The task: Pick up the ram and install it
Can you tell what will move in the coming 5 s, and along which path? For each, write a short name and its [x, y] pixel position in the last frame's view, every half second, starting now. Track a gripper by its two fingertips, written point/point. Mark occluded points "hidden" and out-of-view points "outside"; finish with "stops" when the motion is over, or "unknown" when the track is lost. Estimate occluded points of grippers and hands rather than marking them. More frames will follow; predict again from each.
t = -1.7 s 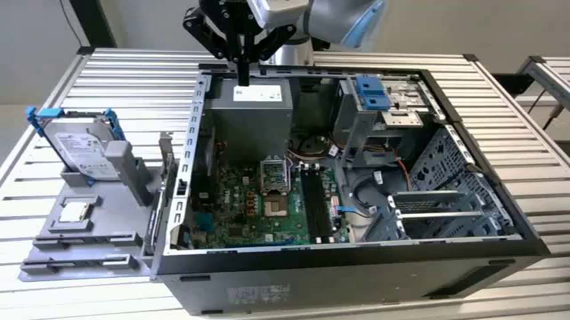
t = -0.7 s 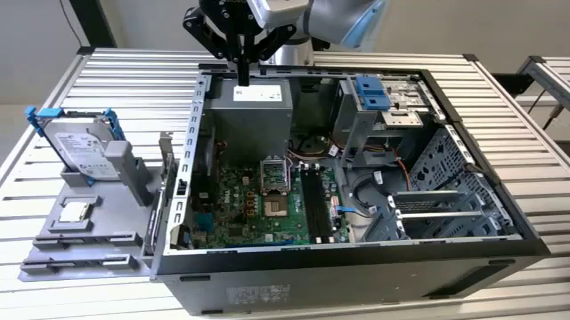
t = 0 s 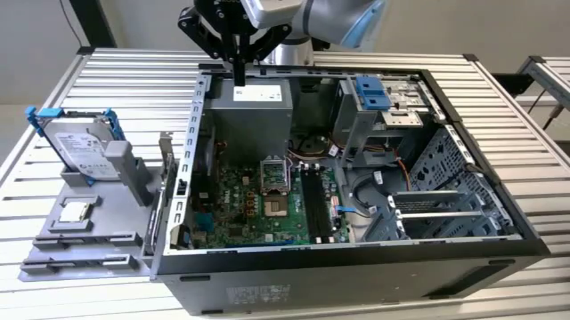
gripper: [241, 81]/[241, 81] [234, 81]/[234, 81] [231, 81]/[231, 81] [231, 81]/[231, 81] [230, 81]/[230, 81] [228, 81]/[228, 81] [221, 81]/[221, 81] [211, 81]/[211, 81] [201, 81]/[201, 81] [191, 81]/[191, 81] [180, 81]/[180, 81]

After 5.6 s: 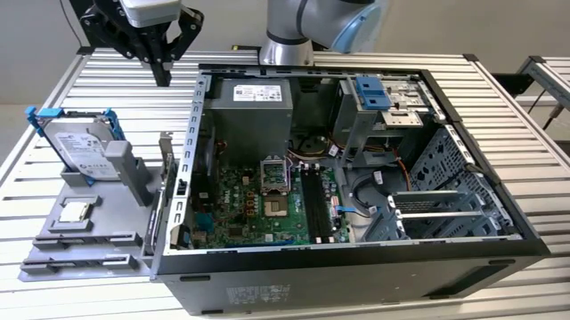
gripper: [166, 81]/[166, 81] [154, 81]/[154, 81] [143, 81]/[143, 81] [133, 81]/[133, 81] [124, 81]/[124, 81] [114, 81]/[114, 81] [105, 81]/[105, 81] [95, 81]/[95, 81] [82, 81]/[82, 81] [71, 81]/[71, 81] [64, 81]/[64, 81]

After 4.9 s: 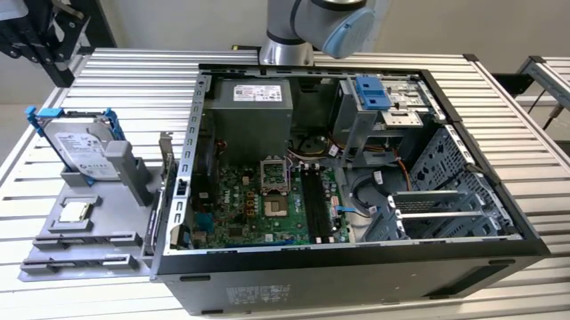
gripper: [65, 81]/[65, 81] [61, 81]/[61, 81] [54, 81]/[54, 81] [44, 81]/[44, 81] [36, 82]/[36, 82] [30, 82]/[30, 82] [27, 82]/[27, 82] [27, 82]/[27, 82] [23, 88]/[23, 88] [17, 97]/[17, 97] [10, 106]/[10, 106]

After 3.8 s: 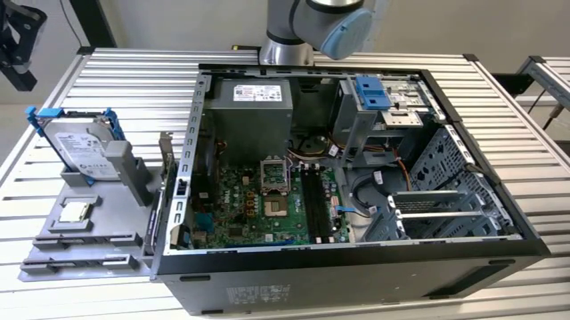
gripper: [25, 84]/[25, 84] [19, 93]/[19, 93] [13, 102]/[13, 102] [5, 112]/[5, 112] outside outside outside outside outside stops

